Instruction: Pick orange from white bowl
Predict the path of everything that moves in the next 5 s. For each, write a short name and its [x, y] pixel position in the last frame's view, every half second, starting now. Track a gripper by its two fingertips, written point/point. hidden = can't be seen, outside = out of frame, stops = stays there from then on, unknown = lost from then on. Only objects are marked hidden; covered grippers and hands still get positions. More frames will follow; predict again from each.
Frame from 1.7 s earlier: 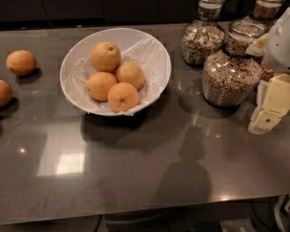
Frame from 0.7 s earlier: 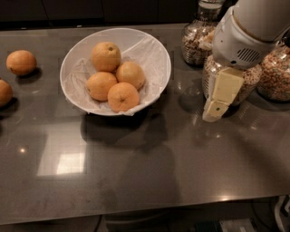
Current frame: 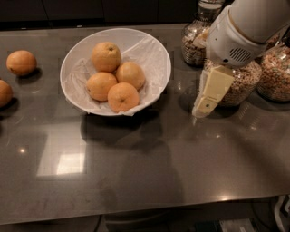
robot gripper: [198, 114]/[194, 42] [176, 102]/[178, 33] [164, 96]/[169, 29] [151, 90]/[161, 27] [138, 85]/[150, 25] [128, 81]/[141, 26] [115, 78]/[134, 30] [109, 77]/[130, 32] [103, 76]/[124, 34] [96, 73]/[117, 37] [95, 71]/[115, 38]

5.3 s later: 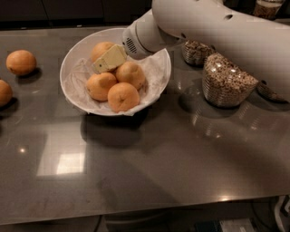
robot gripper: [95, 71]/[115, 39] [91, 71]/[111, 39] [87, 71]/[108, 39] [87, 71]/[107, 40] [88, 69]/[107, 41] [89, 70]/[108, 42] [89, 71]/[108, 43] [88, 73]/[109, 42] [87, 74]/[109, 41] [88, 74]/[109, 42] [89, 74]/[109, 43]

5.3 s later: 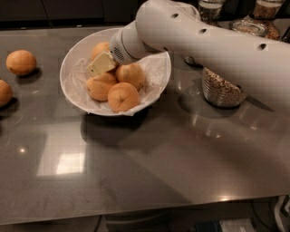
orange: [106, 57] [106, 57] [106, 57] [105, 58] [105, 58] [105, 58] [106, 58] [108, 53] [109, 48] [106, 55] [105, 58]
robot gripper: [90, 74]/[109, 43] [90, 75]/[109, 45] [89, 72]/[107, 44] [88, 67]/[104, 44] [90, 66]/[103, 46] [90, 66]/[103, 46] [90, 66]/[104, 46] [92, 59]/[105, 41] [95, 49]/[106, 37] [111, 36]/[115, 31] [115, 32]/[117, 29]

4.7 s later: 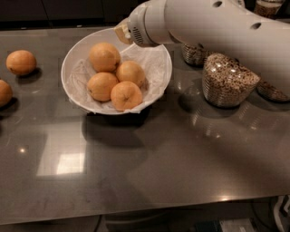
robot gripper: [116, 32]/[118, 29] [114, 34]/[117, 30] [109, 39]/[114, 32] [95, 54]/[112, 36] [89, 62]/[111, 35] [91, 61]/[108, 39] [93, 61]/[107, 43] [91, 65]/[108, 43] [91, 68]/[107, 44] [91, 70]/[106, 45] [90, 72]/[105, 46]

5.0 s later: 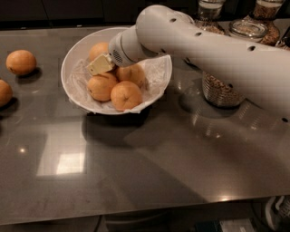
orange: [104, 58] [104, 58] [104, 58] [103, 58] [103, 58] [103, 58] [102, 56] [106, 52] [111, 49] [119, 44] [127, 40]
robot gripper: [90, 72]/[105, 46] [89, 72]/[105, 46] [90, 71]/[104, 47] [91, 70]/[104, 47] [91, 70]/[104, 47] [91, 71]/[103, 47] [90, 69]/[103, 45] [94, 66]/[106, 42] [99, 64]/[112, 39] [107, 59]/[120, 33] [116, 57]/[129, 29]

